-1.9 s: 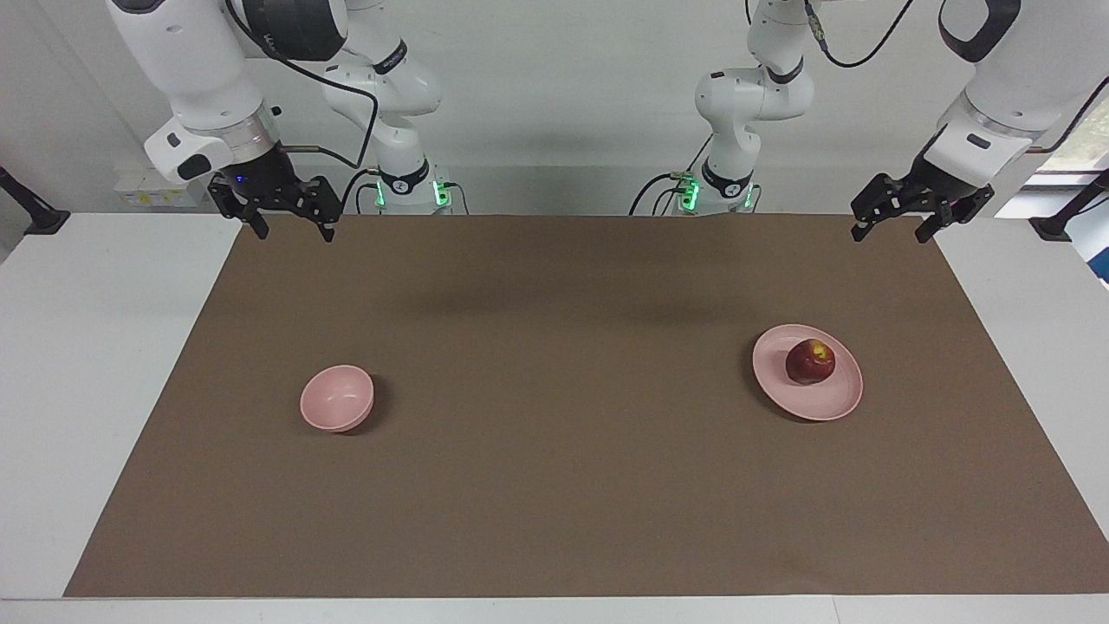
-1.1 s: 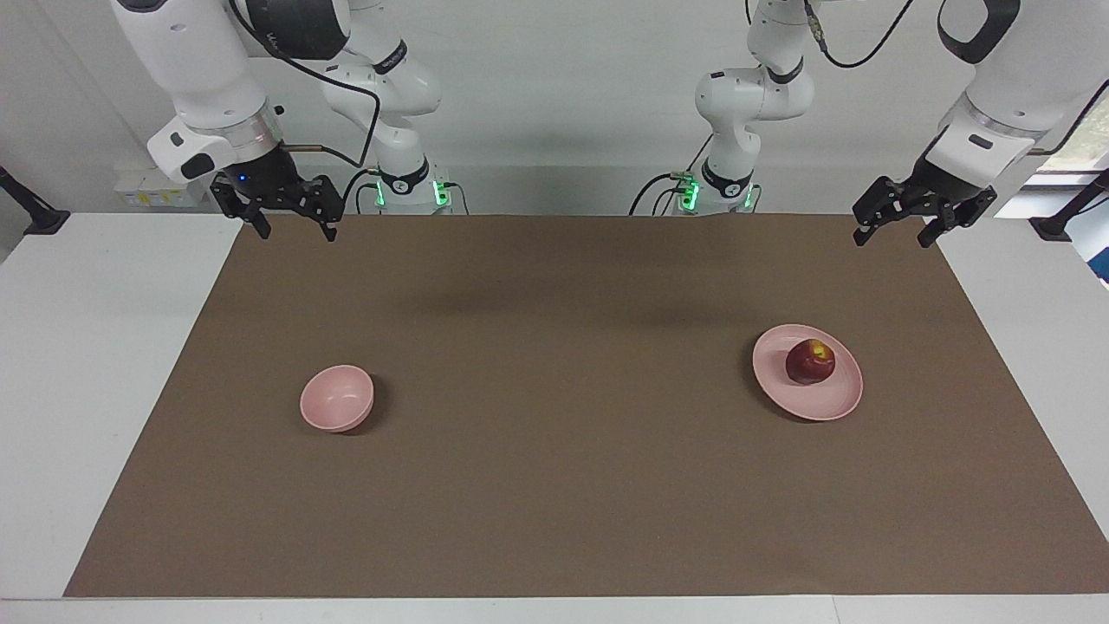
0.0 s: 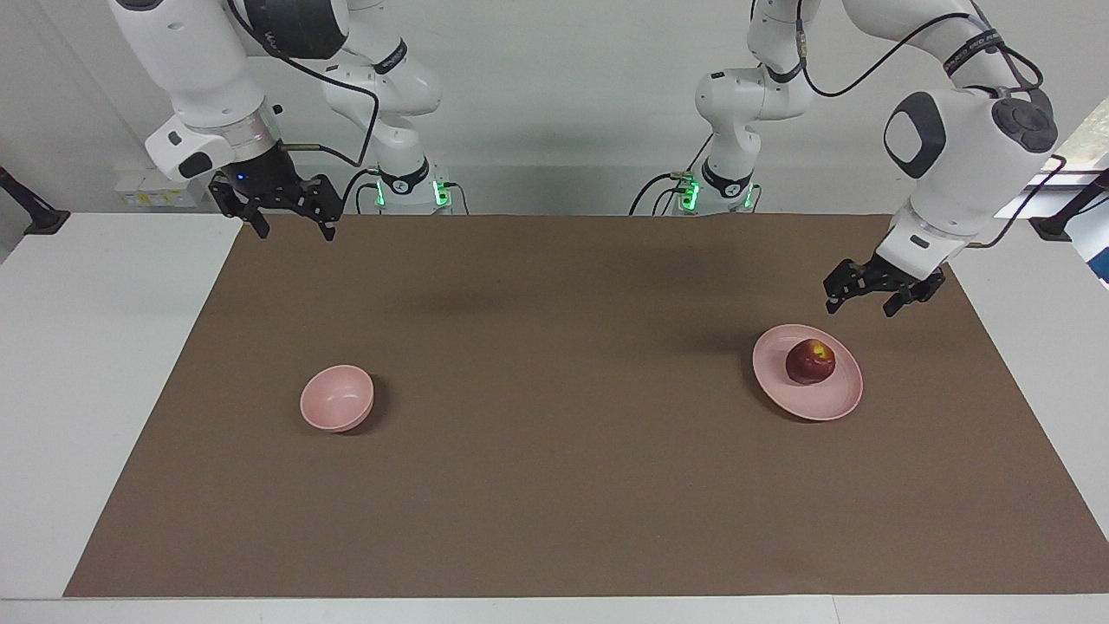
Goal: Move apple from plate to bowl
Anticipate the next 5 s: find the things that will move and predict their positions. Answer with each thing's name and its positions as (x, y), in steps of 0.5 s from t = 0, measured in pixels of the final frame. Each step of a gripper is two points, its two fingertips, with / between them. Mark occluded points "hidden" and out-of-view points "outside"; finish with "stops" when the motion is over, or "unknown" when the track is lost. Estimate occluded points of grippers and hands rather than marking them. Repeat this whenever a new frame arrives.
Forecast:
red apple: (811, 361) (811, 361) (811, 361) (811, 361) (812, 361) (810, 359) (807, 345) (818, 324) (807, 301) (751, 276) (676, 246)
robot's left gripper: (833, 311)/(886, 313) (815, 349)/(864, 351) (798, 368)/(845, 370) (804, 368)/(852, 369) (798, 366)/(844, 365) (797, 368)/(834, 365) (782, 353)/(820, 351) (801, 330)/(840, 329) (803, 299)/(843, 301) (745, 286)/(771, 283) (670, 250)/(689, 246)
robot's right gripper: (267, 232)/(328, 235) (267, 232)/(328, 235) (267, 232)/(328, 235) (267, 232)/(328, 235) (267, 232)/(328, 235) (267, 232)/(328, 235) (268, 228)/(329, 231) (306, 229)/(363, 223) (368, 243)/(413, 225) (440, 281)/(467, 245) (489, 275)/(508, 227)

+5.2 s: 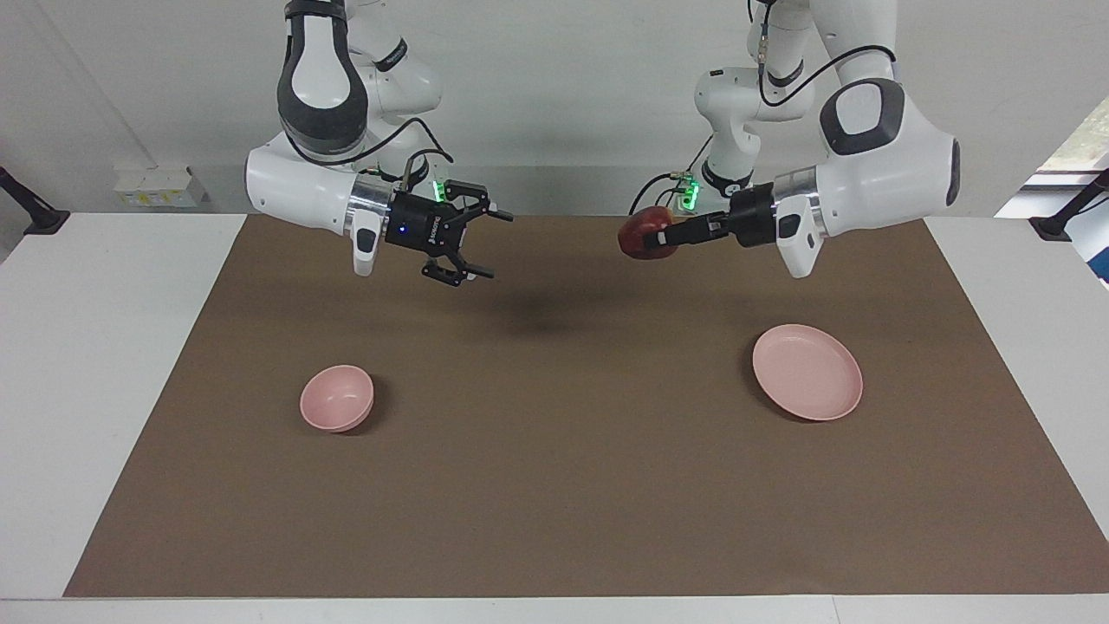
red apple: (650, 234) (582, 224) (534, 208) (516, 198) (516, 187) (516, 185) (516, 185) (506, 197) (479, 227) (442, 257) (394, 286)
robot's left gripper: (645, 242)/(664, 238) (581, 232)/(598, 230) (531, 216)/(549, 213) (511, 208)/(531, 202) (509, 198)/(530, 189) (511, 198)/(532, 189) (511, 199)/(533, 189) (510, 198)/(536, 186) (521, 209)/(548, 197) (570, 267)/(605, 256) (651, 312)/(689, 302)
robot's right gripper: (494, 270)/(511, 219) (511, 233)/(517, 177) (511, 224)/(513, 168) (519, 219)/(518, 165) (517, 218)/(516, 165) (520, 217)/(520, 164) (526, 211)/(526, 166) (519, 216)/(521, 171) (486, 244)/(498, 205) (434, 276)/(459, 246) (372, 292)/(413, 275)

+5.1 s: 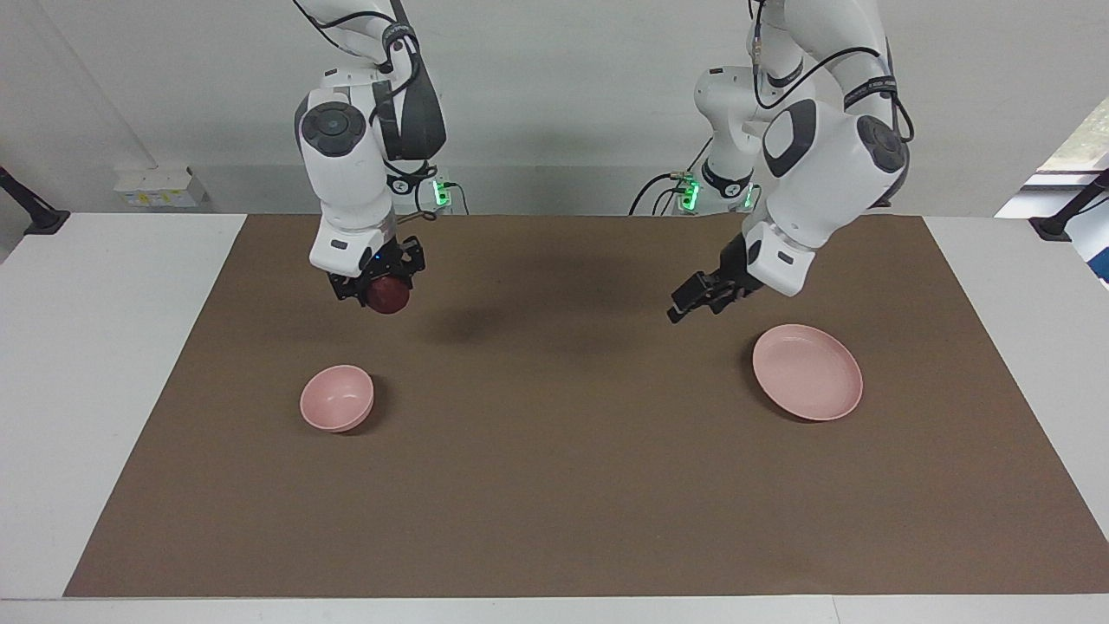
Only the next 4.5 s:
red apple: (385, 291) (343, 344) (327, 378) (332, 388) (334, 394) stops
robot's left gripper: (670, 318)/(708, 310) (761, 336)/(810, 334) (815, 305)/(871, 312) (842, 279)/(906, 283) (848, 277)/(911, 280) (849, 258)/(914, 261) (849, 244)/(912, 247) (849, 221)/(913, 224) stops
robot's right gripper: (364, 300)/(406, 284) (310, 360)/(354, 346) (305, 389)/(348, 375) (308, 397)/(351, 382) (304, 399)/(352, 382) (300, 399)/(352, 381) (311, 351)/(368, 337) (292, 292)/(353, 294) (283, 245)/(344, 248) (275, 235)/(334, 236)

